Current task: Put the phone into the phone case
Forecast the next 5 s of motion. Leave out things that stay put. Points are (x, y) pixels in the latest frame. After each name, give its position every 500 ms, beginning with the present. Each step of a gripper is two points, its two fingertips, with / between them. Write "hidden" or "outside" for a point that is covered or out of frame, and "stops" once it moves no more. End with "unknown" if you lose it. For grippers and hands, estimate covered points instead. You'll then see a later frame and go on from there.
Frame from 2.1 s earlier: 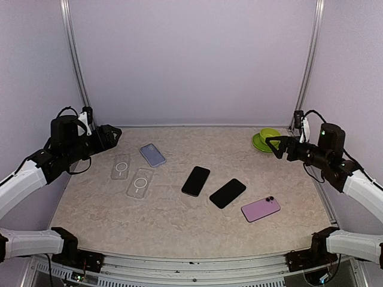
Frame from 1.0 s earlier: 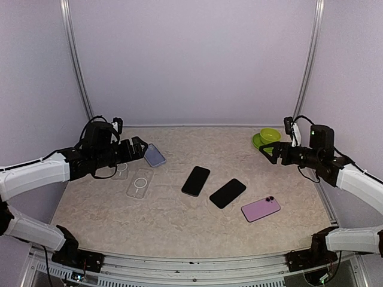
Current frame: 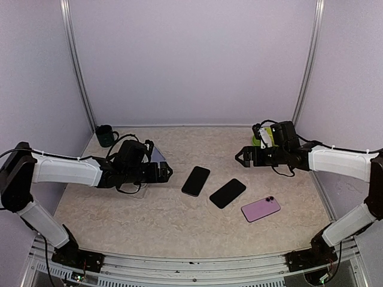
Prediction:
robot's left gripper: (151, 173)/(172, 172) (160, 179)/(180, 179) (171, 184)/(190, 185) (178, 185)/(196, 186) (177, 190)/(195, 189) (182, 190)/(199, 190) (187, 193)/(204, 193) (188, 193)/(204, 193) (177, 196)/(195, 195) (154, 177)/(173, 172) (143, 177)/(163, 171)
robot's right gripper: (236, 158)/(254, 157) (218, 159)/(237, 158) (211, 166)/(229, 166) (208, 169)/(226, 169) (203, 172)/(221, 172) (200, 173)/(218, 174) (191, 173)/(208, 173) (183, 173)/(197, 174) (184, 175)/(200, 173) (193, 190)/(211, 181) (189, 189)/(207, 179)

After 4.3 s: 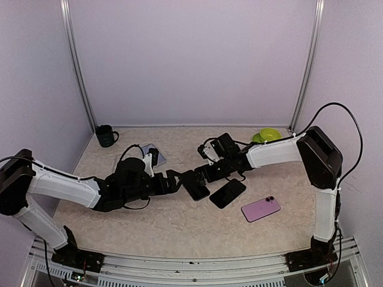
black phone: (194, 185) (194, 185) (194, 185) (194, 185) (193, 186) (193, 186) (194, 187) (194, 189) (192, 191) (190, 192) (190, 192)
robot's left gripper: (166, 180)/(185, 177) (145, 176)/(165, 170) (142, 180)/(162, 173) (140, 183)/(159, 176) (137, 182)/(157, 175) (139, 180)/(160, 172) (138, 183)/(159, 174) (145, 184)/(165, 177) (159, 182)/(178, 178) (164, 183)/(182, 180) (174, 181)/(187, 179)
robot's right gripper: (192, 181)/(210, 175) (191, 190)/(209, 180) (186, 191)/(205, 181) (185, 192)/(203, 181) (185, 191)/(200, 181) (185, 190)/(199, 181) (188, 192)/(201, 182) (189, 195)/(201, 184) (188, 199)/(200, 187) (185, 203)/(195, 188) (185, 203)/(195, 188)

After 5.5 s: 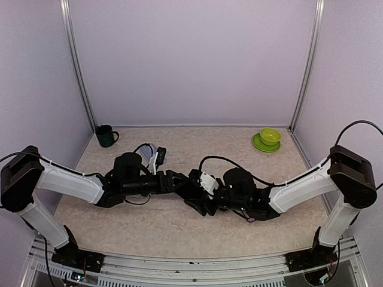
black phone: (192, 193) (192, 212) (193, 219) (193, 219) (193, 219) (193, 219) (198, 220) (202, 212) (204, 205) (205, 203) (205, 202)
robot's left gripper: (179, 182)/(187, 180) (183, 183)/(186, 182) (178, 190)/(183, 188) (166, 190)/(175, 186) (162, 188)/(171, 184) (161, 189)/(171, 186) (162, 196)/(172, 192) (171, 202)/(180, 199) (184, 202)/(191, 199) (191, 199)/(194, 197) (192, 199)/(193, 198)
robot's right gripper: (185, 201)/(195, 185) (185, 196)/(195, 181) (187, 204)/(198, 182) (183, 226)/(188, 202) (180, 229)/(183, 206) (180, 227)/(182, 209) (185, 227)/(187, 210) (189, 216)/(194, 198) (190, 210)/(196, 191) stops

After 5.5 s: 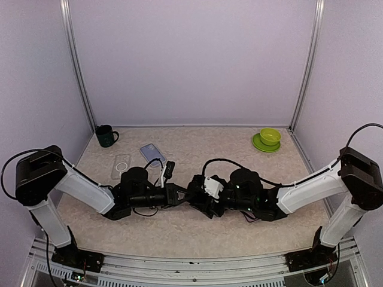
black phone: (205, 200) (195, 180) (196, 180) (195, 179) (191, 173) (191, 167) (194, 170) (196, 171) (197, 170) (198, 169) (200, 171)
robot's left gripper: (192, 194)/(193, 194) (181, 177)/(182, 177) (182, 179)/(183, 179) (181, 177)/(182, 177) (177, 171)/(178, 171) (175, 167)/(175, 167) (178, 168)/(178, 168) (179, 169)/(180, 169) (180, 168)/(180, 168) (180, 167)/(180, 167) (171, 165)/(173, 164)
robot's right gripper: (191, 203)/(200, 183) (205, 164)/(227, 145) (212, 156)/(234, 144) (220, 154)/(239, 145) (214, 165)/(230, 160) (208, 168)/(219, 165) (202, 170)/(211, 169) (200, 173)/(203, 173) (200, 174)/(201, 173) (203, 173)/(202, 172) (205, 174)/(205, 174)

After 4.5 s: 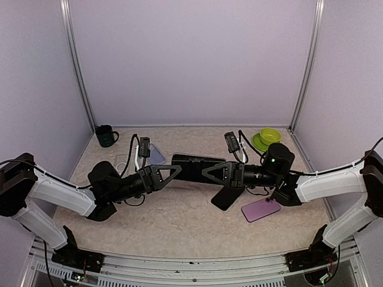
black phone: (198, 169) (200, 171) (209, 173) (210, 173) (211, 174) (212, 174) (213, 174) (215, 171) stops
clear phone case with white ring: (140, 183) (140, 183) (140, 183) (140, 183) (140, 183) (145, 181) (151, 180) (155, 179) stops
robot's left gripper: (180, 167)/(180, 167) (170, 165)/(172, 164) (142, 171)/(149, 167) (122, 187)/(133, 182) (122, 191)/(138, 184) (129, 191)/(145, 184) (148, 192)/(163, 185) (161, 190)/(179, 183) (142, 173)/(160, 164) (133, 163)/(152, 155) (136, 165)/(156, 161)
robot's right gripper: (202, 173)/(202, 173) (205, 173)/(206, 173) (212, 175)/(212, 175) (213, 176)/(213, 176) (213, 176)/(214, 176) (214, 177)/(214, 177) (215, 176)/(216, 176) (217, 173)/(218, 173) stops

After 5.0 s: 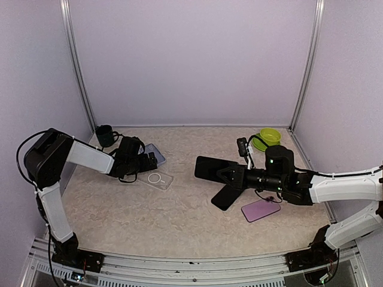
black phone: (216, 170) (215, 172) (217, 172) (222, 174) (222, 177) (220, 179) (220, 179) (218, 178) (209, 176) (199, 180) (194, 186)
clear phone case with white ring: (156, 179) (156, 179) (167, 183) (179, 189) (186, 193) stops
robot's left gripper: (137, 166)/(156, 161) (140, 168)/(159, 164) (151, 173)/(169, 170) (162, 181)/(180, 178) (168, 190)/(185, 186) (152, 175)/(174, 172) (129, 163)/(152, 160) (122, 162)/(146, 158) (134, 165)/(155, 165) (149, 178)/(168, 177) (159, 183)/(177, 182)
robot's right gripper: (219, 172)/(219, 172) (218, 174)/(219, 174) (217, 174)/(218, 174) (225, 172)/(226, 172) (222, 183)/(223, 184) (221, 182)/(222, 182) (221, 181)/(222, 182) (221, 181)/(222, 181) (210, 177)/(211, 177) (201, 183)/(202, 183) (196, 188)/(197, 188)

